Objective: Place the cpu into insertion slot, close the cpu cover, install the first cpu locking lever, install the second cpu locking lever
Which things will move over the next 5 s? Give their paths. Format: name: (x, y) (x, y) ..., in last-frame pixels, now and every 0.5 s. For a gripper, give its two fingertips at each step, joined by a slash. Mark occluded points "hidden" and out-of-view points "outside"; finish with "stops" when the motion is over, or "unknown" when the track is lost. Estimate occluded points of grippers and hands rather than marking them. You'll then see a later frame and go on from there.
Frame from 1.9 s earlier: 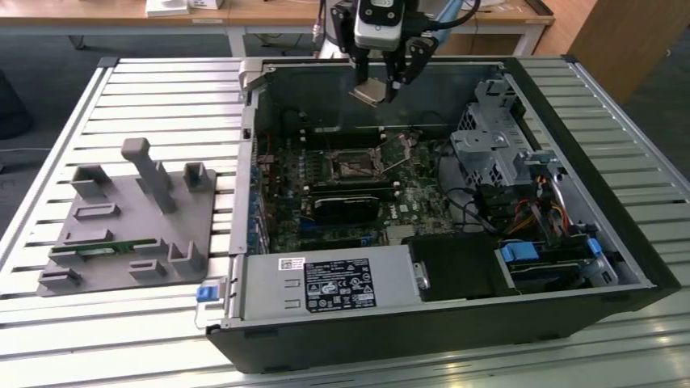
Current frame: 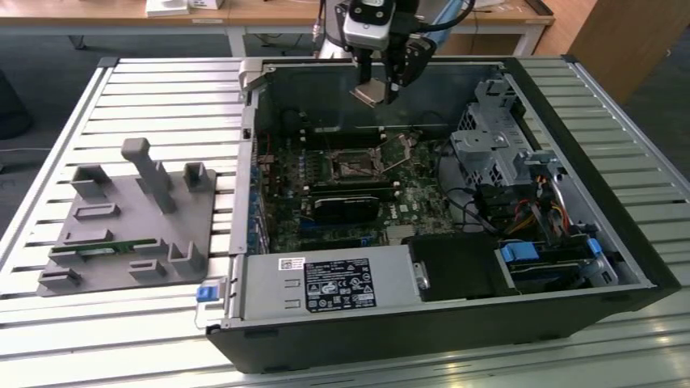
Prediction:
gripper: (387, 109)/(364, 94) (387, 109)/(365, 94) (387, 110)/(365, 94) (387, 110)/(366, 94) (387, 111)/(367, 94) (387, 113)/(368, 95) (386, 115)/(369, 97) (385, 117)/(370, 98) (384, 118)/(372, 99) stops

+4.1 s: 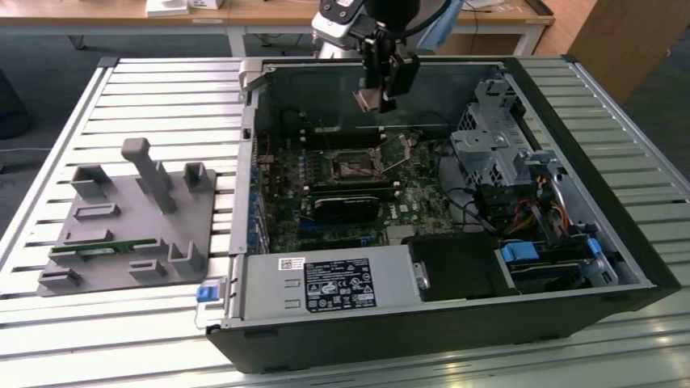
cpu with gray handle: (370, 99) (370, 101) (370, 102) (370, 102) (369, 105) (369, 107) (369, 109) (369, 110) (368, 113) stops
gripper: (384, 119)/(372, 99) (383, 120)/(372, 101) (381, 123)/(373, 103) (380, 123)/(373, 103) (380, 125)/(372, 105) (379, 127)/(372, 107) (379, 129)/(372, 109) (379, 130)/(372, 111) (378, 132)/(371, 113) stops

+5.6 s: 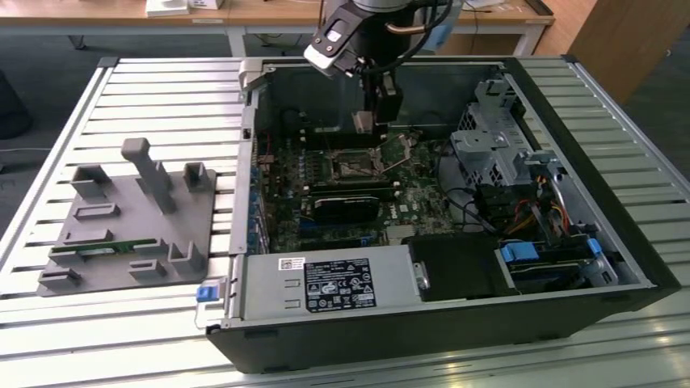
cpu with gray handle: (367, 122) (366, 126) (365, 130) (365, 132) (365, 134) (365, 136) (364, 138) (364, 139) stops
gripper: (377, 141)/(370, 121) (377, 145)/(370, 126) (376, 148)/(369, 129) (376, 150)/(369, 131) (376, 152)/(369, 133) (375, 154)/(369, 135) (375, 156)/(368, 136) (375, 158)/(368, 139) stops

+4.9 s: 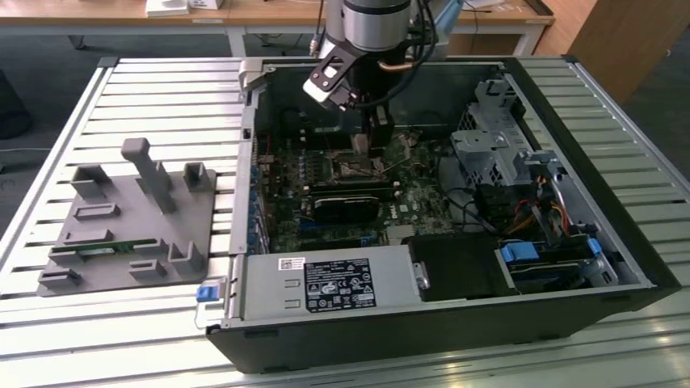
cpu with gray handle: (364, 144) (364, 147) (363, 149) (363, 150) (363, 151) (362, 152) (361, 153) (360, 154) stops
gripper: (373, 163)/(368, 143) (373, 166)/(367, 146) (372, 168)/(367, 148) (372, 169)/(367, 150) (372, 170)/(367, 151) (372, 171)/(367, 152) (371, 171)/(366, 152) (370, 171)/(365, 152) (369, 172)/(364, 153) stops

